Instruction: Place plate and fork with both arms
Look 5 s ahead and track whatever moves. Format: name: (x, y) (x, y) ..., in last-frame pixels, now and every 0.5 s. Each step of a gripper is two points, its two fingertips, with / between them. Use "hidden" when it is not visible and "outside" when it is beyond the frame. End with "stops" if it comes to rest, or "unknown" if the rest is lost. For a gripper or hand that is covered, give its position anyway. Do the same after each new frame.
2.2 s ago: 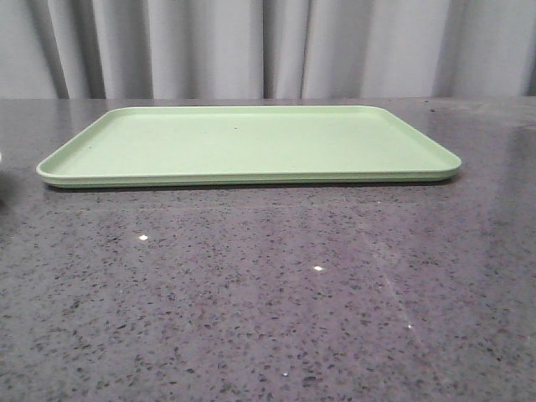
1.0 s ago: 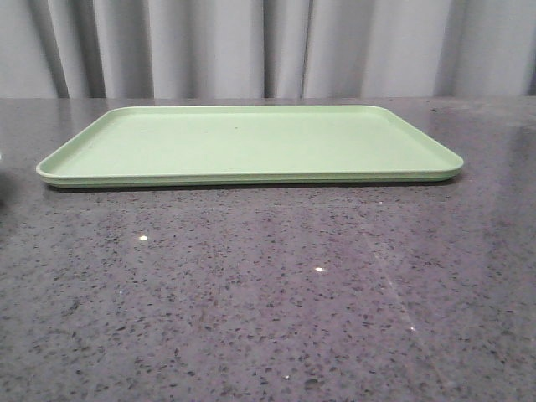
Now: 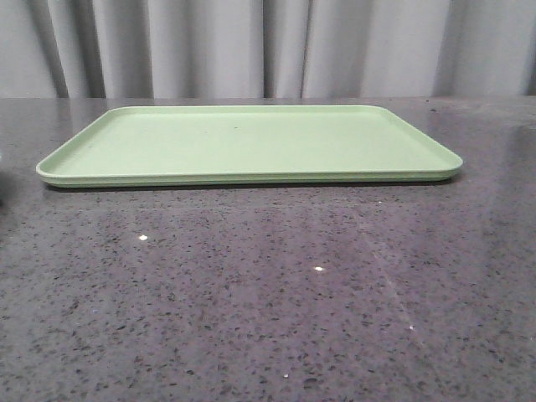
pale pink plate: hidden hidden hidden hidden hidden hidden hidden (1, 156) hidden (29, 18) (149, 34)
yellow fork: hidden hidden hidden hidden hidden hidden hidden hidden hidden (31, 11) (180, 28)
robot's left gripper: outside outside outside outside outside outside outside outside outside outside (60, 20)/(62, 18)

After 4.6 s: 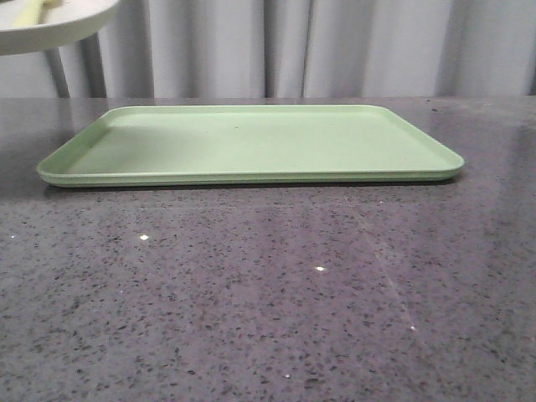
pale pink plate: (29, 18) (178, 38) (209, 80) (239, 123) (245, 131) stops
yellow fork: (31, 11) (218, 32) (243, 76) (268, 120) (273, 129) stops
light blue spoon: hidden (173, 33) (202, 76) (230, 119) (236, 128) stops
robot's left gripper: outside (93, 32)/(95, 30) (163, 101)/(165, 100) (162, 113)/(170, 109) (148, 103)/(166, 93) (36, 3)/outside outside outside stops
robot's right gripper: outside outside outside outside outside outside outside outside (261, 78)/(298, 81) (256, 120)/(292, 121) (268, 134)/(284, 134)

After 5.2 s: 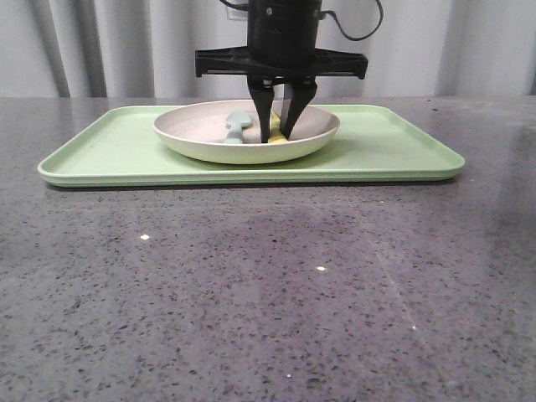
yellow fork: (276, 130) (315, 55) (369, 76) (379, 119) (383, 133) (388, 138) stops
robot's right gripper: (269, 134)/(284, 134) (296, 50)/(312, 51) (367, 62)/(383, 63) (371, 117)/(386, 117) (368, 123)/(385, 122) (375, 83)/(394, 82) (440, 23)/(463, 23) outside outside outside outside

